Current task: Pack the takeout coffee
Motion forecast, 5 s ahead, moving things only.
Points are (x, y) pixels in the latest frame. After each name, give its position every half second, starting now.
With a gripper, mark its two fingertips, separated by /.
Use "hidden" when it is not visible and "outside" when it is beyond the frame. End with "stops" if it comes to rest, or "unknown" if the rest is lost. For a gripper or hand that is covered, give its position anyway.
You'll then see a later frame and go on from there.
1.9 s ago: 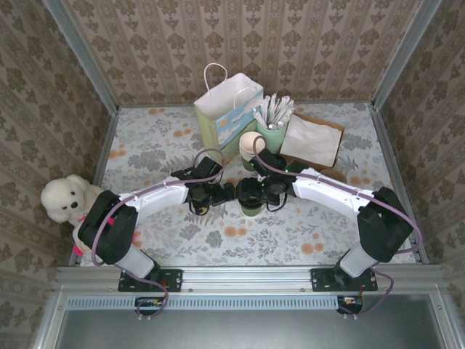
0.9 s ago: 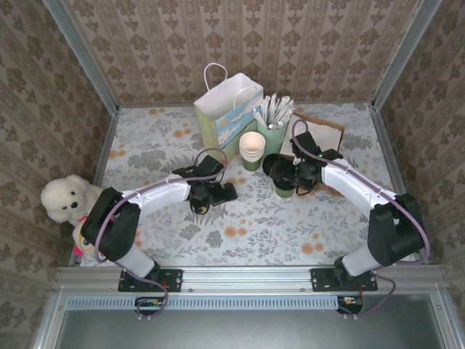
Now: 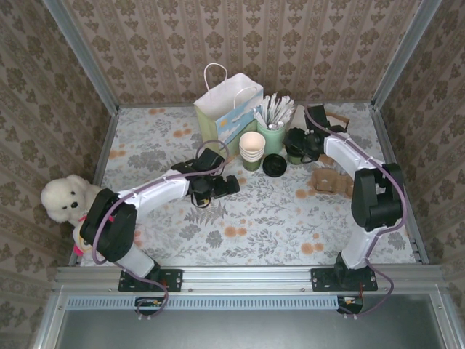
landscape-print paper bag: (228, 118) (228, 118) (227, 118) (227, 118) (227, 118) (228, 119) (221, 122) (201, 129) (197, 154) (206, 170) (222, 180)
robot's left gripper: (211, 199)/(234, 191) (210, 198)/(233, 190) (210, 198)/(233, 190) (210, 199)/(233, 191) (214, 186)/(236, 180) (202, 123)/(225, 111) (204, 120)/(215, 111) (182, 131)/(183, 131) (167, 163)/(167, 163) (192, 173)/(192, 173) (201, 178)/(202, 178)
robot's right gripper: (288, 142)/(306, 152) (285, 136)/(303, 146) (286, 135)/(304, 147) (287, 134)/(306, 146) (294, 127)/(315, 140) (324, 139)/(349, 152) (328, 164)/(355, 176) (324, 169)/(351, 179) (329, 181)/(352, 191) (330, 186)/(348, 191) (332, 186)/(345, 189)

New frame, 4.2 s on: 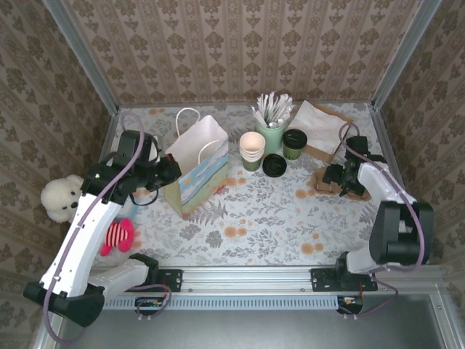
landscape-print paper bag: (196, 165) (212, 174) (228, 183) (240, 190) (240, 190) (240, 190) (240, 190) (241, 192) (242, 195) (246, 195) (249, 193)
brown cardboard cup carrier: (340, 184) (340, 182) (340, 181) (339, 179) (333, 168) (327, 156) (303, 149) (268, 151) (251, 165) (248, 175) (247, 181)
robot's left gripper: (178, 171)/(179, 171) (196, 176)/(196, 176) (205, 183)/(207, 183) (191, 172)/(210, 172) (188, 153)/(209, 157) (228, 138)/(240, 152) (238, 140)/(244, 155) (241, 142)/(243, 144) (242, 142)/(242, 142) (242, 138)/(242, 138) (241, 134)/(241, 134)
robot's right gripper: (329, 181)/(350, 189) (332, 188)/(346, 192) (329, 186)/(348, 190) (331, 184)/(344, 186) (334, 173)/(345, 176) (321, 156)/(331, 160) (295, 153)/(303, 155) (244, 156)/(252, 158) (240, 172)/(248, 174) (242, 183)/(253, 185) (243, 187)/(255, 186)

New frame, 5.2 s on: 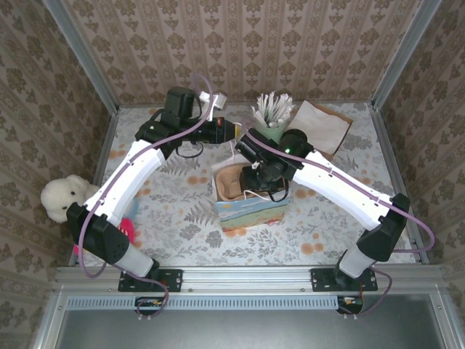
brown cardboard cup carrier: (247, 182) (245, 186) (245, 187) (245, 187) (245, 187) (246, 187) (247, 188) (248, 191) (248, 192) stops
robot's left gripper: (238, 132)/(238, 132) (239, 129)/(239, 129) (214, 137)/(225, 142) (232, 176)/(238, 204) (252, 192)/(253, 206) (252, 201)/(252, 203) (252, 203)/(252, 205) (252, 202)/(252, 205) (252, 200)/(252, 206) (230, 168)/(237, 195) (199, 157)/(221, 174)
robot's right gripper: (247, 188)/(259, 186) (244, 192)/(256, 190) (244, 192)/(256, 190) (245, 192)/(257, 190) (245, 192)/(257, 190) (244, 192)/(257, 190) (244, 196)/(256, 193) (246, 201)/(258, 198) stops

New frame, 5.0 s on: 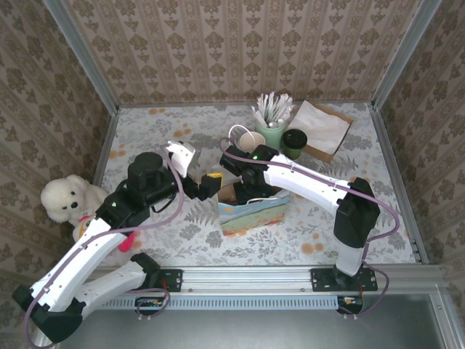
robot's left gripper: (199, 156)/(222, 174) (199, 177)/(217, 180) (211, 180)/(220, 181) (215, 181)/(224, 182) (218, 179)/(221, 179) (220, 178)/(220, 178) (220, 178)/(220, 178) (219, 176)/(220, 176) (214, 174)/(215, 174) (213, 174)/(213, 174) (213, 170)/(213, 170)
robot's right gripper: (245, 203)/(256, 200) (247, 204)/(259, 202) (247, 210)/(262, 205) (241, 206)/(265, 200) (240, 201)/(267, 194) (249, 210)/(263, 202) (249, 217)/(264, 206) (249, 212)/(259, 198) (259, 212)/(261, 204) (260, 205)/(260, 204) (259, 205)/(259, 205)

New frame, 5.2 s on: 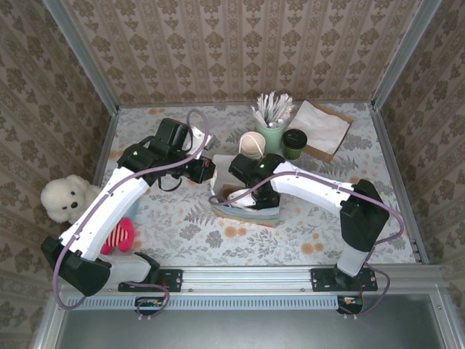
landscape-print paper bag: (246, 190) (245, 188) (246, 190) (246, 189) (247, 191) (247, 191) (247, 189) (248, 186) (249, 182) (248, 180) (244, 179)
robot's left gripper: (214, 170)/(214, 170) (214, 168)/(214, 168) (215, 169)/(215, 169) (215, 169)/(215, 169) (216, 169)/(216, 169) (215, 169)/(215, 169) (215, 168)/(215, 168) (214, 167)/(214, 167) (213, 165)/(213, 165) (213, 162)/(214, 162) (211, 155)/(217, 156)
robot's right gripper: (259, 205)/(259, 205) (259, 206)/(259, 206) (254, 200)/(254, 200) (252, 202)/(252, 202) (250, 202)/(250, 202) (249, 206)/(246, 198) (238, 207)/(237, 175) (232, 192)/(242, 159) (263, 164)/(285, 142) (259, 154)/(270, 139) (259, 155)/(260, 154)

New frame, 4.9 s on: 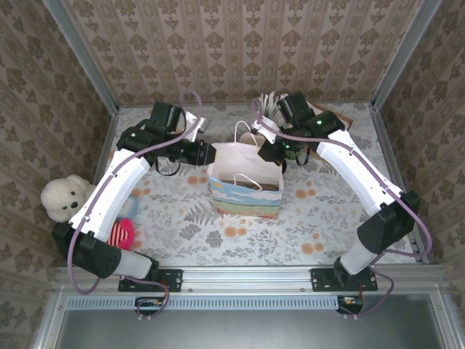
green coffee cup with black lid: (294, 144) hidden hidden (294, 144) (294, 144) (294, 144) (294, 144) (300, 154) (300, 185) (292, 198) (292, 198)
landscape-print paper bag: (246, 180) (238, 177) (235, 173) (238, 169) stops
brown cardboard cup carrier: (247, 195) (239, 188) (236, 183) (237, 179) stops
robot's left gripper: (211, 156)/(216, 157) (176, 143)/(201, 146) (161, 147)/(189, 145) (160, 146)/(188, 142) (155, 153)/(182, 144) (153, 154)/(179, 144) (151, 155)/(177, 144) (153, 156)/(179, 145) (160, 161)/(184, 148) stops
robot's right gripper: (259, 155)/(260, 153) (254, 161)/(256, 160) (251, 155)/(256, 154) (270, 144)/(297, 138) (295, 144)/(319, 148) (288, 139)/(311, 144) (286, 139)/(307, 143) (293, 149)/(312, 152) (292, 182)/(313, 183) (284, 194)/(305, 194) (284, 190)/(310, 191)

